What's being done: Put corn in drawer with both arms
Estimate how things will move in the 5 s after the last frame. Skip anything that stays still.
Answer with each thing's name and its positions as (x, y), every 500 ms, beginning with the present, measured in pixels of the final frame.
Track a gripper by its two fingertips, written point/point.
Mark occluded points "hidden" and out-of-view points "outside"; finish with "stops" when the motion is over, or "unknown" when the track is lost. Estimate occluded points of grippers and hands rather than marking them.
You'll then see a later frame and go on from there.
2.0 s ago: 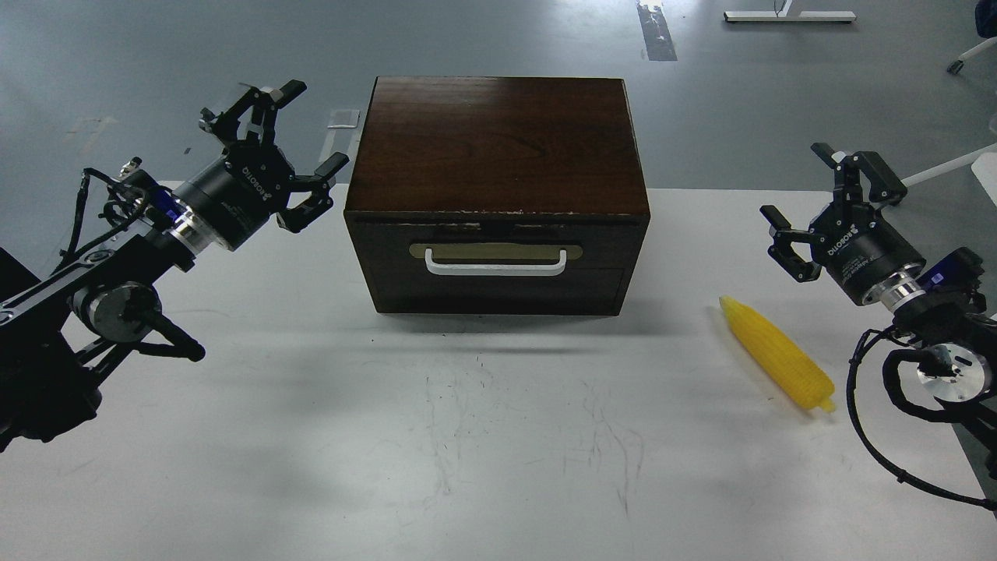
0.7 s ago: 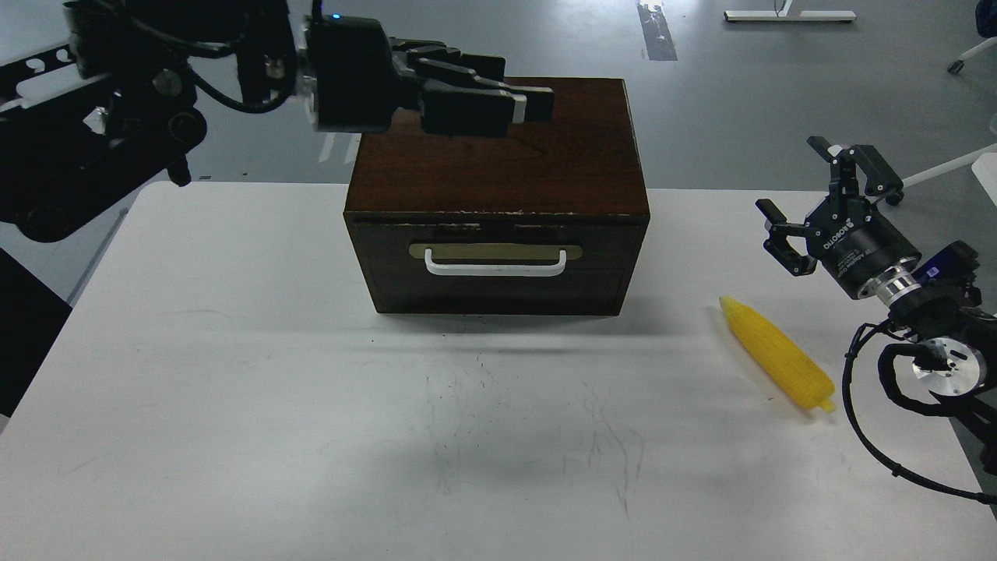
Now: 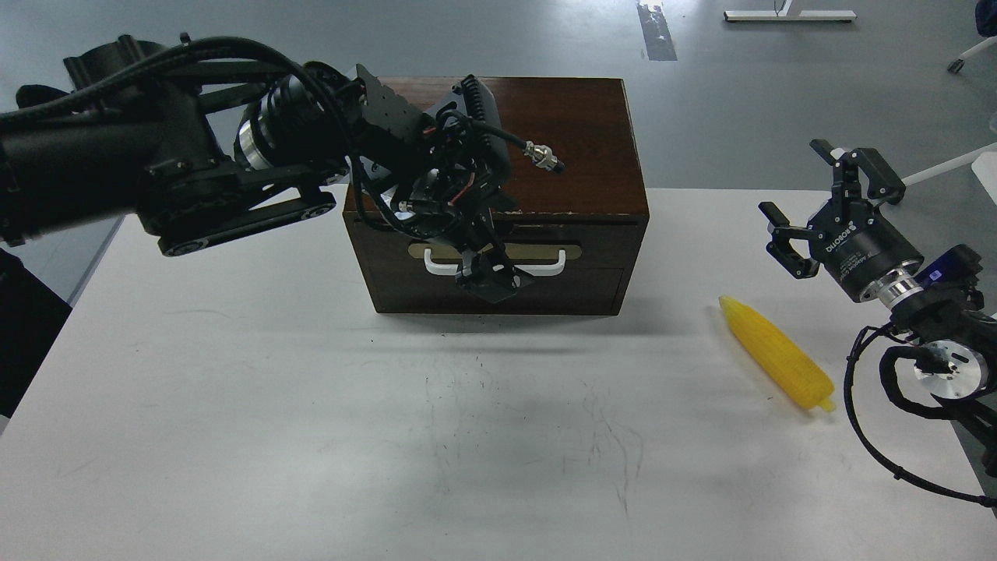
wooden drawer with white handle: (495, 252) (495, 252) (495, 252) (495, 252) (496, 259) (498, 272) (499, 286) (502, 297) stops
robot's left gripper: (531, 277)/(514, 208) (521, 309)/(509, 241) (520, 318)/(510, 251) (513, 321)/(501, 256) (512, 339)/(502, 273) (534, 390)/(533, 319) (548, 441)/(555, 362) (547, 470)/(558, 387) (543, 464)/(552, 382) (535, 445)/(545, 365) (555, 437)/(564, 353)

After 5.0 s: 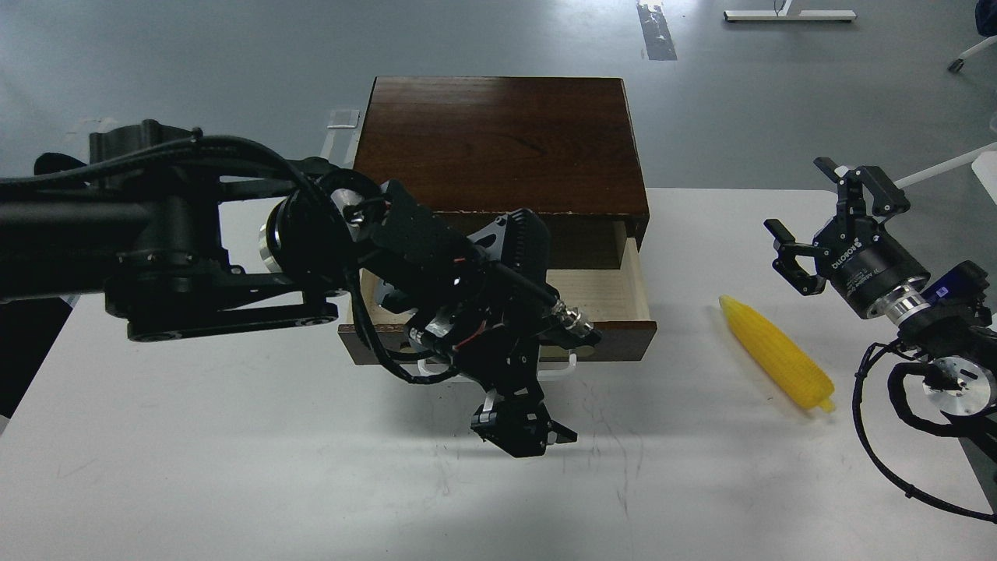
yellow corn cob: (777, 354) (777, 354) (777, 354) (777, 354) (777, 354) (766, 337) (741, 183) (578, 158) (501, 237) (493, 279) (500, 295)
robot's left gripper: (557, 437)/(565, 352) (612, 115)/(580, 137) outside outside/(358, 3) outside/(363, 6) outside/(363, 5) outside outside outside stops
robot's right gripper: (820, 162)/(772, 218) (828, 166)/(783, 226) (824, 240)/(847, 273) (809, 320)/(855, 319) (779, 348)/(810, 345) (781, 357)/(781, 357) (787, 189)/(787, 189) (606, 149)/(606, 149) (517, 239)/(517, 239) (516, 286)/(518, 278) (517, 314)/(523, 276)

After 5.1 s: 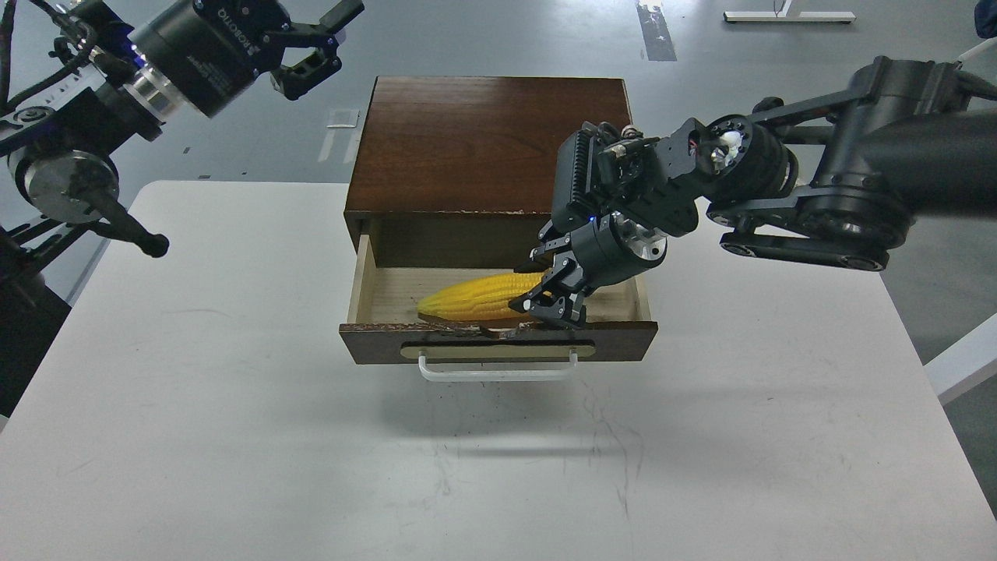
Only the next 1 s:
robot's right gripper: (519, 317)/(525, 272) (522, 306)/(531, 254) (472, 110)/(520, 78)

